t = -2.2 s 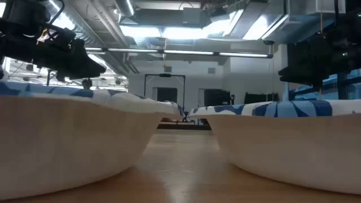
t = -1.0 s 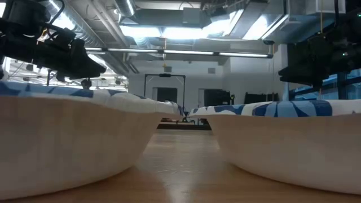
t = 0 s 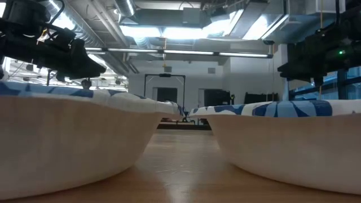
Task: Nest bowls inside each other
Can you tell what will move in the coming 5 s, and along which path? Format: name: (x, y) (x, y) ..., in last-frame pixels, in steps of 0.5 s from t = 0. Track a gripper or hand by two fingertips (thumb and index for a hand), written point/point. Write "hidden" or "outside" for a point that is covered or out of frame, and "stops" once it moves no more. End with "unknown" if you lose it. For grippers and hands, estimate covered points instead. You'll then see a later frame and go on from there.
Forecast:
robot's right gripper: (280, 74)/(283, 79) (280, 73)/(283, 78) (280, 71)/(283, 77) (280, 71)/(283, 77) (279, 69)/(282, 77) (279, 63)/(282, 77) (287, 54)/(289, 66) (291, 95)/(300, 99) (296, 115)/(303, 116) (282, 101)/(282, 101) (295, 117)/(293, 115)

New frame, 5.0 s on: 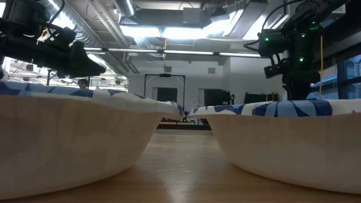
blue-patterned paper bowl: hidden hidden hidden hidden hidden hidden (244, 98) (241, 110) hidden hidden hidden
robot's right gripper: (295, 117)/(293, 115) (294, 131)/(292, 128) (292, 131)/(291, 129) (292, 130)/(292, 129) (274, 103)/(274, 103) (255, 81)/(255, 81) (253, 95)/(253, 95) (249, 102)/(249, 102) (252, 100)/(250, 100) (272, 64)/(268, 70) (318, 94)/(312, 100)

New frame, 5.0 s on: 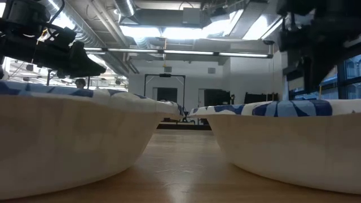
blue-patterned paper bowl: hidden hidden hidden hidden hidden (273, 88) (248, 84) (239, 104) hidden hidden hidden
robot's right gripper: (318, 94)/(312, 100) (326, 118)/(328, 121) (334, 126)/(336, 128) (334, 135)/(334, 135) (333, 126)/(333, 126) (279, 81)/(279, 81) (261, 81)/(262, 81) (253, 106)/(253, 106) (249, 109)/(251, 110) (250, 91)/(252, 96) (254, 59)/(249, 71)

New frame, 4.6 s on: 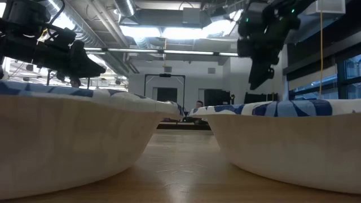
blue-patterned paper bowl: (290, 142) (290, 142) (290, 142) (290, 142) (289, 141) (273, 115) (239, 79) (228, 88) (235, 102) (236, 113) (235, 116)
robot's left gripper: (101, 75)/(105, 72) (101, 75)/(105, 72) (101, 75)/(105, 72) (100, 77)/(105, 74) (100, 77)/(105, 74) (100, 77)/(105, 74) (100, 78)/(105, 75) (100, 78)/(105, 75) (100, 78)/(105, 75) (98, 82)/(103, 80) (98, 82)/(103, 80)
robot's right gripper: (251, 84)/(252, 91) (253, 55)/(248, 68) (265, 69)/(260, 84) (294, 115)/(287, 126) (297, 131)/(294, 135) (279, 116)/(279, 117) (251, 76)/(251, 76) (251, 86)/(251, 86) (259, 96)/(259, 96) (253, 109)/(257, 111) (248, 94)/(254, 99)

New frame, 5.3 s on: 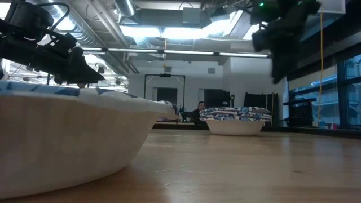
blue-patterned paper bowl: hidden hidden hidden hidden hidden hidden hidden (315, 62) (251, 75) (234, 86) (237, 97)
robot's right gripper: (278, 80)/(280, 86) (359, 74)/(345, 81) outside outside outside outside outside (308, 85)/(308, 85) (249, 85)/(249, 85) (249, 89)/(249, 89) (257, 100)/(257, 100)

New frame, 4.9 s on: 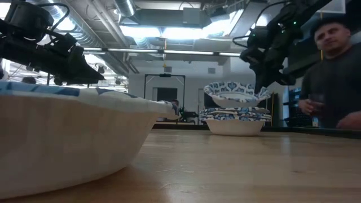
blue-patterned paper bowl: (237, 95) (236, 105) (237, 110) stops
human hand on the left: (311, 101)/(323, 105) (352, 93)/(360, 96) outside outside outside outside outside outside outside outside outside
robot's left gripper: (98, 82)/(103, 80) (98, 82)/(103, 80) (98, 83)/(103, 80) (98, 83)/(103, 80) (98, 83)/(103, 80) (100, 83)/(104, 79) (103, 76)/(106, 73) (106, 67)/(109, 62) (108, 61)/(110, 56) (108, 61)/(111, 56) (107, 65)/(111, 60)
robot's right gripper: (257, 97)/(257, 97) (255, 106)/(256, 106) (252, 104)/(258, 108) (240, 87)/(248, 92) (217, 62)/(220, 71) (222, 79)/(223, 88) (250, 88)/(246, 101) (274, 97)/(270, 107) (265, 73)/(264, 78) (278, 63)/(276, 68) (281, 43)/(279, 48)

